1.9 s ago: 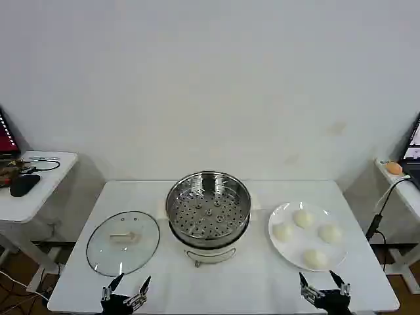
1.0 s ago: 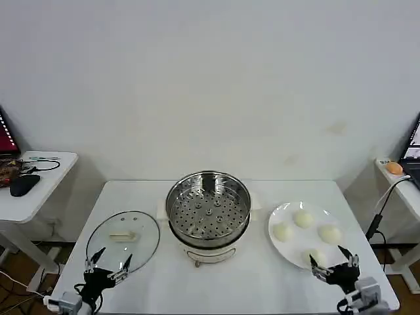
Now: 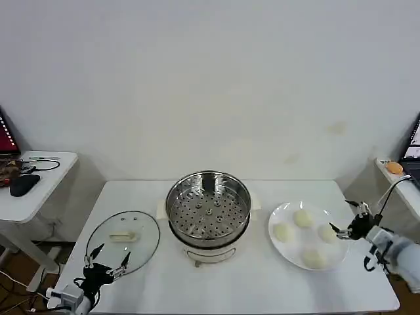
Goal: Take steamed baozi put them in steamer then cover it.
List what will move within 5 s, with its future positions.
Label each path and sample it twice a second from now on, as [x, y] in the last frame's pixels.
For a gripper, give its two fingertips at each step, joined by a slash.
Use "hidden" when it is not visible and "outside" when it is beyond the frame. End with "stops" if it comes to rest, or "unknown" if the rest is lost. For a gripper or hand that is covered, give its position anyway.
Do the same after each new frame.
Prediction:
white baozi: [303, 219] [303, 219] [303, 219] [303, 219] [303, 219] [303, 219] [303, 219] [303, 219] [302, 216] [299, 207] [288, 180]
robot's left gripper: [108, 242]/[131, 249] [109, 242]/[132, 249] [108, 242]/[131, 249] [106, 244]/[130, 250] [106, 245]/[129, 251] [105, 247]/[128, 252] [104, 248]/[128, 253] [106, 249]/[129, 254] [107, 252]/[130, 256] stops
robot's right gripper: [327, 217]/[338, 197] [311, 213]/[316, 193] [302, 210]/[302, 190] [306, 216]/[302, 197] [309, 221]/[303, 202] [310, 226]/[303, 208] [307, 228]/[301, 211] [305, 227]/[300, 213] [303, 225]/[300, 212] [301, 211]/[297, 197] [283, 183]/[278, 169]

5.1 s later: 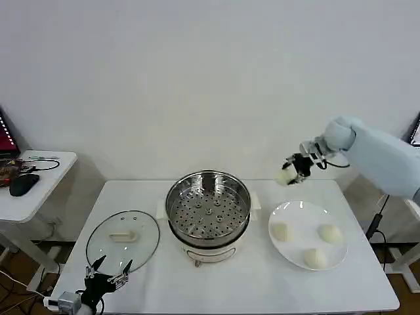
white baozi: [285, 175] [259, 156] [230, 159] [217, 172] [207, 185] [208, 192] stops
robot's right gripper: [278, 177]/[272, 163] [252, 164]/[243, 150] [227, 170]/[215, 159] [216, 183]/[202, 175] [215, 193]/[200, 187] [214, 198]/[200, 193] [219, 198]/[200, 192] [222, 186]/[204, 175] [242, 178]/[228, 160] [275, 200]/[265, 180] [288, 223]/[278, 203]

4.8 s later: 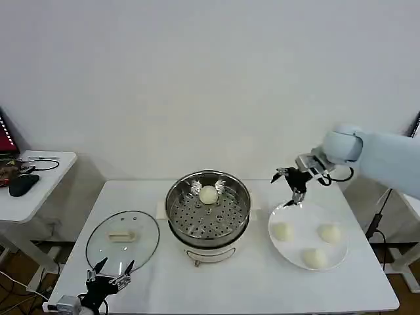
white baozi: [283, 232] [283, 232] [283, 232] [283, 232] [283, 232] [283, 230] [282, 226] [272, 200] [254, 176] [225, 177] [204, 190]
robot's left gripper: [109, 254]/[133, 256] [108, 253]/[131, 255] [107, 255]/[131, 256] [107, 256]/[131, 258] [107, 257]/[131, 258] [109, 258]/[132, 260] [109, 259]/[132, 261] [111, 261]/[134, 263] [113, 261]/[136, 263] [116, 261]/[140, 263] [119, 261]/[142, 263]
robot's right gripper: [284, 213]/[274, 193] [290, 234]/[280, 214] [289, 241]/[280, 222] [287, 243]/[280, 224] [285, 243]/[278, 225] [284, 240]/[279, 226] [285, 231]/[279, 218] [278, 198]/[270, 184] [251, 182]/[241, 167] [224, 189]/[214, 174] [204, 203]/[195, 188]

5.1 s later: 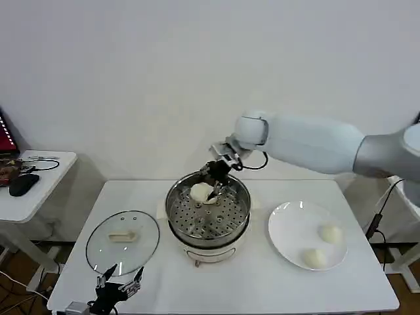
white baozi: [201, 192] [193, 199] [191, 203] [189, 207] [187, 210] stops
robot's right gripper: [202, 204]/[193, 189] [195, 210]/[187, 195] [190, 215]/[183, 201] [189, 222]/[181, 203] [188, 219]/[181, 200] [205, 206]/[197, 185] [262, 206]/[252, 184] [305, 233]/[293, 211] [320, 253]/[308, 232] [323, 267]/[312, 246] [319, 269]/[309, 248]

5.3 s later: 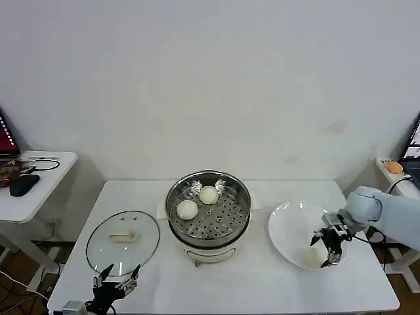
white baozi: [314, 259] [314, 258] [308, 242] [287, 201] [251, 186] [217, 183] [204, 202] [206, 217] [208, 221] [209, 225] [209, 225]
robot's right gripper: [318, 267]/[310, 251] [316, 266]/[310, 252] [311, 248]/[304, 233] [285, 202]/[278, 187] [246, 183]/[237, 168] [219, 194]/[207, 180] [212, 212]/[198, 201] [216, 224]/[201, 217] [219, 230]/[201, 224] [220, 224]/[199, 216] [235, 198]/[217, 183]

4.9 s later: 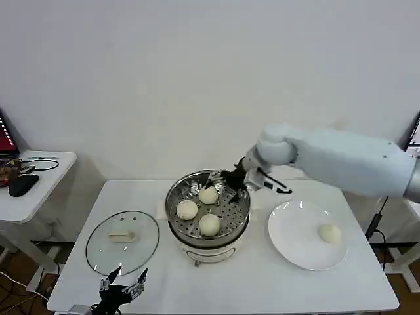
white baozi: [330, 234] [330, 234] [330, 234] [330, 234] [330, 233] [330, 231] [330, 230] [311, 217] [279, 196] [256, 189] [238, 190]
robot's right gripper: [230, 202]/[210, 189] [270, 203]/[257, 183] [306, 223]/[295, 203] [324, 234]/[315, 214] [333, 240]/[324, 221] [331, 242]/[325, 227] [332, 242]/[326, 227] [313, 224]/[308, 208] [277, 203]/[273, 187] [244, 193]/[242, 175] [234, 199]/[233, 181]

